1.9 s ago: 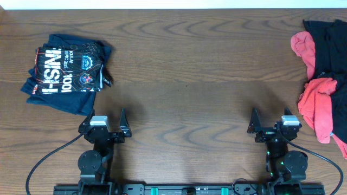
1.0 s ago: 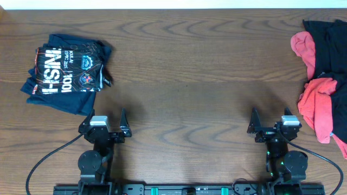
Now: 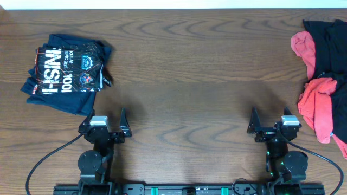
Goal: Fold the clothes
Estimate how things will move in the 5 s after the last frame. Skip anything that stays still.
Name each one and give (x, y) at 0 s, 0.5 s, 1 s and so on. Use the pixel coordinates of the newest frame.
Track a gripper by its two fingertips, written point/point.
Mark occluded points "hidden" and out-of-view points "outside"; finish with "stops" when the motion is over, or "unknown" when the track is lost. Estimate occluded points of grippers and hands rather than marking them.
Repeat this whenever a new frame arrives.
black t-shirt: (333, 70) (333, 70) (333, 70) (333, 70) (333, 70) (333, 70) (325, 71) (297, 79) (259, 77) (247, 83) (247, 83)
red printed t-shirt: (323, 94) (323, 94) (323, 94) (323, 94) (323, 94) (323, 94) (323, 94) (321, 91) (306, 94) (297, 97) (297, 97)
robot's left gripper: (95, 109)/(123, 109) (94, 116)/(123, 115) (89, 117)/(120, 115) (89, 115)/(119, 113) (89, 115)/(119, 113) (89, 115)/(119, 113) (89, 115)/(119, 113) (89, 115)/(120, 113) (89, 115)/(120, 113) (95, 110)/(125, 109) (136, 94)/(159, 97)
robot's right gripper: (254, 108)/(284, 108) (254, 109)/(283, 109) (252, 86)/(281, 87) (332, 77)/outside outside (345, 96)/(345, 96) outside (239, 82)/(240, 82) (199, 70)/(200, 69) (228, 74)/(249, 73) (284, 100)/(305, 111)

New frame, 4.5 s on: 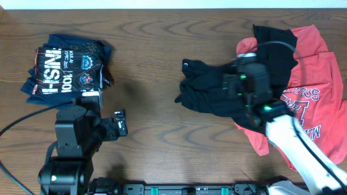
black t-shirt: (247, 83) (247, 83) (247, 83) (245, 83) (231, 83) (222, 83) stops
red printed t-shirt: (297, 97) (297, 97) (297, 97) (297, 97) (287, 98) (283, 98) (285, 98) (287, 98) (287, 96) (287, 97) (317, 102)
robot's left gripper: (95, 110)/(125, 109) (136, 94)/(159, 97) (179, 100)/(191, 105) (168, 81)/(169, 82) (143, 71)/(143, 71) (143, 73)/(143, 73) (142, 77)/(142, 77) (138, 77)/(139, 77) stops
robot's right gripper: (228, 74)/(249, 73) (284, 100)/(305, 111) (287, 103)/(306, 115) (284, 108)/(299, 117) (281, 105)/(282, 105) (264, 101)/(264, 101) (318, 112)/(319, 112) outside (273, 89)/(274, 90) (280, 88)/(280, 88) outside

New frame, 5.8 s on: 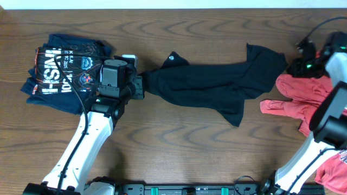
black t-shirt: (220, 82) (220, 82) (220, 82) (219, 83) (219, 83) (216, 81) (198, 76) (194, 74) stops
red printed t-shirt: (320, 113) (324, 119) (332, 130) (333, 134) stops
robot's left gripper: (137, 78)/(137, 78) (137, 78)/(137, 78) (137, 78)/(138, 78) (136, 80)/(139, 80) (146, 104)/(159, 103) (154, 90)/(154, 90) (133, 70)/(152, 68) (162, 104)/(179, 103) (166, 103)/(179, 100) (179, 100)/(187, 98) (177, 105)/(178, 105)
robot's right gripper: (289, 72)/(291, 72) (315, 83)/(317, 84) outside (306, 64)/(313, 68) (272, 70)/(281, 72) (271, 73)/(280, 74) stops

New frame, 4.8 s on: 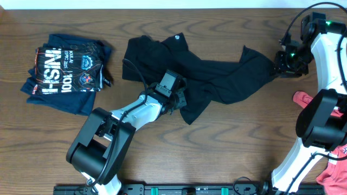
black t-shirt: (194, 74) (185, 84) (175, 93) (175, 93) (175, 93) (175, 92) (176, 91) (177, 90) (176, 88) stops
robot's left gripper: (181, 100)/(182, 99) (153, 118)/(154, 118) (133, 126)/(134, 126) stops
robot's right gripper: (271, 75)/(280, 76) (272, 79)/(282, 81) (244, 83)/(253, 84) (226, 77)/(236, 77) (229, 71)/(238, 72) (234, 71)/(235, 71) (253, 54)/(253, 54) (266, 63)/(266, 63) (254, 30)/(263, 33) (245, 60)/(255, 62) (228, 64)/(237, 66)

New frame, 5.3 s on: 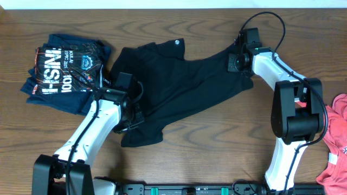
black t-shirt: (176, 88) (177, 88) (177, 88) (177, 88) (178, 88) (182, 89) (184, 89) stops
robot's right gripper: (235, 67)/(235, 67) (246, 64)/(248, 64) (238, 68)/(246, 69) (236, 66)/(242, 67) (238, 68)/(238, 68) (260, 105)/(266, 106) (255, 100)/(267, 102) (248, 95)/(258, 99) (250, 118)/(259, 123) (245, 120)/(252, 123) (266, 108)/(266, 108)

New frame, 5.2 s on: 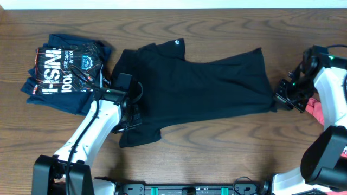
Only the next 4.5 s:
black t-shirt: (187, 90) (185, 90) (185, 91) (188, 87) (187, 88) (187, 88) (187, 89) (190, 89) (192, 89) (214, 90)
robot's left gripper: (129, 125)/(129, 125) (128, 124)/(129, 124) (129, 120)/(129, 120) (130, 104)/(131, 104) (130, 106)/(130, 106) (130, 107)/(130, 107) (128, 112)/(128, 112) (121, 97)/(121, 96) (112, 89)/(113, 89) (106, 86)/(107, 86)
robot's right gripper: (273, 107)/(273, 107) (270, 93)/(273, 95) (267, 106)/(276, 110) (259, 117)/(268, 122) (251, 114)/(259, 118) (251, 119)/(251, 119) (262, 109)/(262, 109) (292, 84)/(292, 84) (305, 77)/(305, 77) (342, 60)/(342, 60)

